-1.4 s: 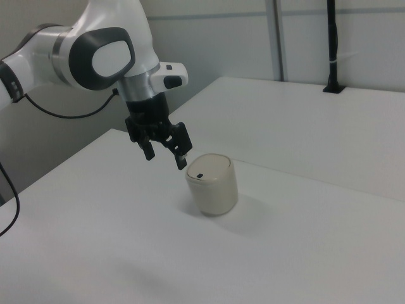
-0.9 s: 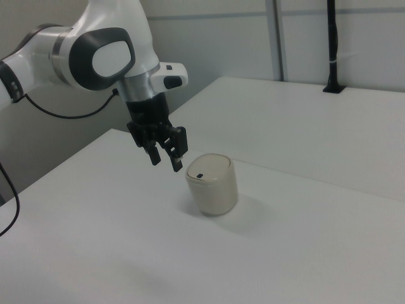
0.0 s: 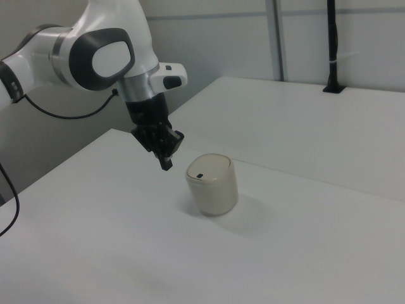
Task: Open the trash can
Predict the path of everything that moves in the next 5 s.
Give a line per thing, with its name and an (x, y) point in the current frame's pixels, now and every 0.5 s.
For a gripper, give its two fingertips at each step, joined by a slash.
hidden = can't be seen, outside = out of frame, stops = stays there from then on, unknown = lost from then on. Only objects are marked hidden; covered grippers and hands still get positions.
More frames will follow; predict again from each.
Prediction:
beige trash can lid: (209, 167) (209, 167) (209, 167) (209, 167) (209, 167) (209, 165) (211, 156) (212, 146) stops
gripper: (169, 167)/(169, 167) (184, 163)/(183, 163) (194, 163)/(194, 163) (202, 166)/(202, 166) (197, 172)/(197, 172) (198, 169)/(198, 169) (191, 155)/(191, 155) (183, 149)/(183, 149) (170, 159)/(169, 159) (171, 172)/(167, 172) (178, 172)/(159, 169)

